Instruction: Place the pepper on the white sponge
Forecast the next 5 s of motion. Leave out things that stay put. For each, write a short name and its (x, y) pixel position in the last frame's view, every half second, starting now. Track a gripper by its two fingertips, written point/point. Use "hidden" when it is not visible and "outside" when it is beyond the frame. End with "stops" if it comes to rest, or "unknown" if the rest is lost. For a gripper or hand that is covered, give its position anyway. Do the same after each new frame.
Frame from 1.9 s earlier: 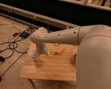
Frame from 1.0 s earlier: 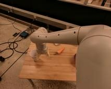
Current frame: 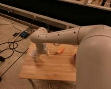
robot's right gripper: (39, 59)/(50, 58) (39, 59)/(50, 58) (39, 59)/(50, 58) (39, 59)/(50, 58) (39, 59)/(50, 58) (39, 59)/(50, 58) (39, 59)/(50, 58) (39, 59)/(50, 58) (39, 59)/(50, 58) (41, 53)/(51, 53) (45, 49)/(54, 50)

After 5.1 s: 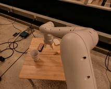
orange toy pepper: (60, 51) (60, 51) (60, 51) (60, 51) (60, 51) (60, 51) (60, 51) (59, 49) (58, 47) (56, 43) (56, 41)
robot's right gripper: (46, 49)/(55, 50) (51, 50)/(59, 53) (54, 50)/(61, 53) (55, 49)/(62, 53) (55, 51)/(62, 54) (56, 51)/(63, 55) (57, 52)/(62, 55) (59, 53)/(60, 53) (58, 49)/(58, 49) (56, 45)/(57, 45) (57, 43)/(57, 43)

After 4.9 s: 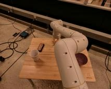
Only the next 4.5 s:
robot's right gripper: (57, 43)/(57, 43) (55, 43)/(56, 43) (55, 44)/(56, 44) (55, 45)/(56, 45) (53, 43)/(59, 45) (52, 42)/(60, 45) (51, 42)/(60, 45) (50, 41)/(59, 44) (47, 41)/(57, 42) (46, 40)/(55, 42)

